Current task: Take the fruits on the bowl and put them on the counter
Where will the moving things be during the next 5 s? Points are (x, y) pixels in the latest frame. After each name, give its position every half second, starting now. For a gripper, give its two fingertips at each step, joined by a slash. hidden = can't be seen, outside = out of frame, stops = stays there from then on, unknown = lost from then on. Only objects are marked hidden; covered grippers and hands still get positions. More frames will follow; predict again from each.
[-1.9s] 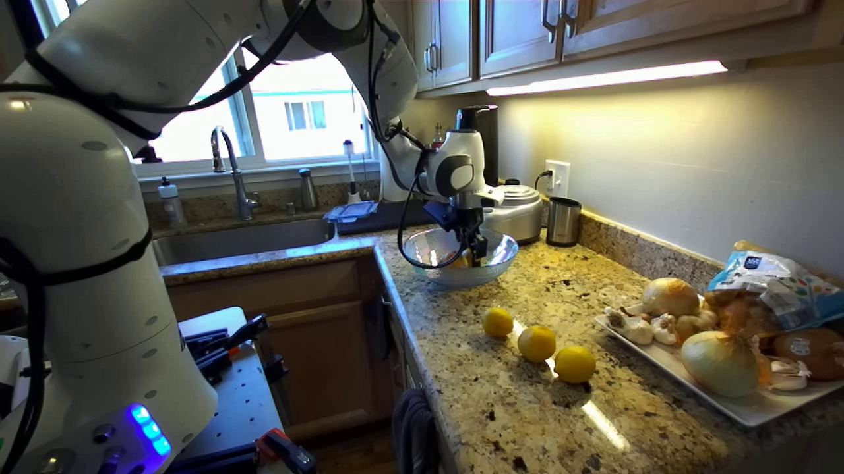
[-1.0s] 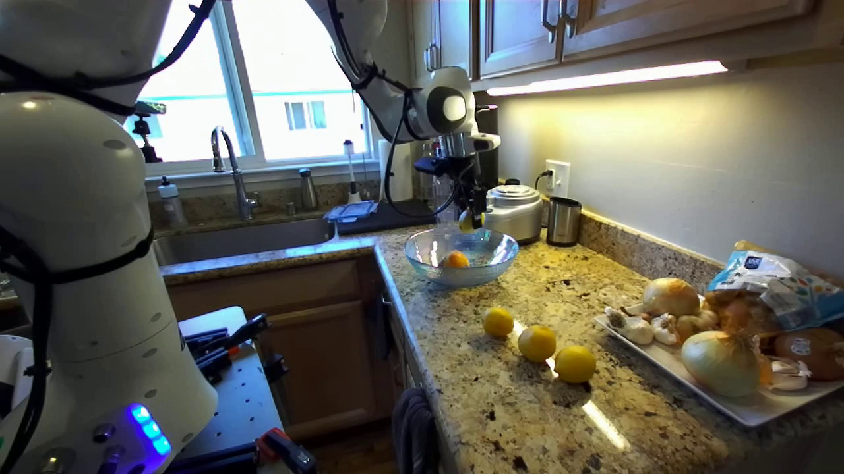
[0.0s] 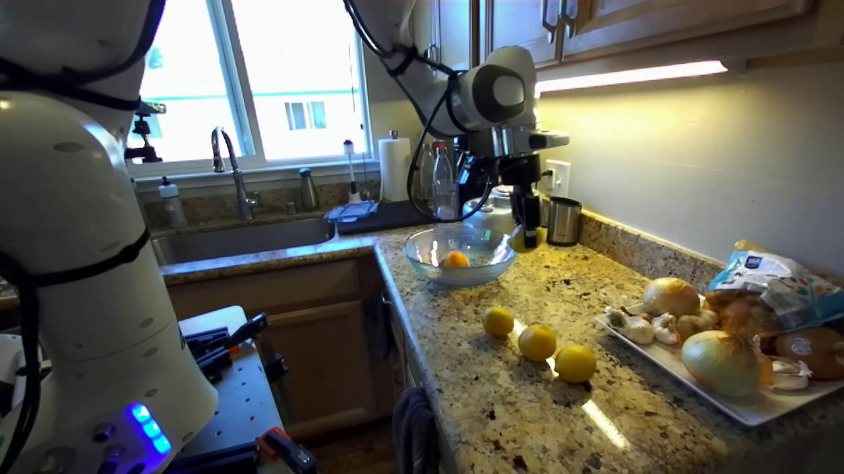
yellow lemon: (526, 238) (536, 266) (545, 295) (556, 313) stops
gripper: (531, 247)/(524, 241) (547, 301)/(543, 290) (545, 326)/(542, 314) (541, 305)/(535, 288) (523, 258)/(516, 247) (503, 223)/(495, 216) (464, 226)/(458, 215) (460, 250)/(456, 238) (458, 267)/(455, 254) (453, 270)/(450, 257) (451, 272)/(448, 260)

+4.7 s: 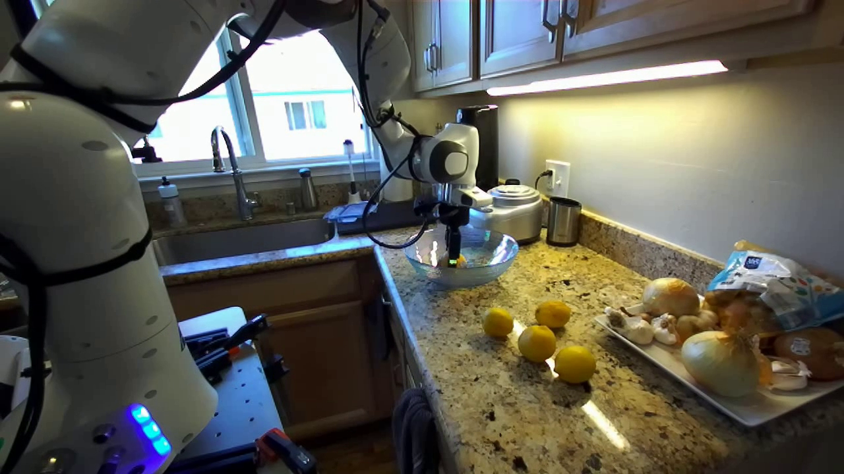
orange-red peach: (454, 265) (454, 265) (454, 265) (458, 256) (471, 235) (500, 216) (526, 236) (527, 268) (520, 288) (517, 296) (516, 298)
gripper: (452, 270)/(449, 258) (450, 276)/(448, 263) (450, 277)/(448, 265) (455, 269)/(452, 257) (469, 242)/(465, 231) (501, 226)/(496, 216) (528, 246)/(527, 234) (522, 282)/(525, 268) (514, 305)/(520, 288) (508, 310)/(514, 292) (508, 310)/(515, 291)

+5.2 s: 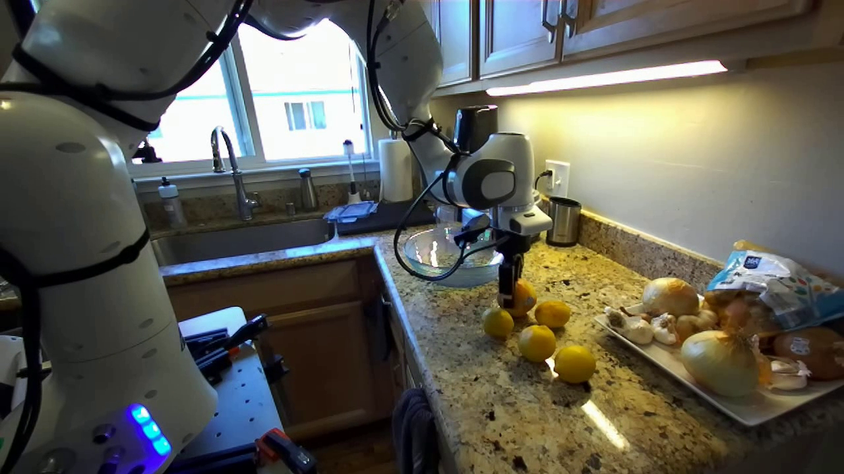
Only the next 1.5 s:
gripper: (509, 307)/(516, 288) (513, 294)/(518, 276) (518, 271)/(520, 254) (514, 239)/(512, 226)

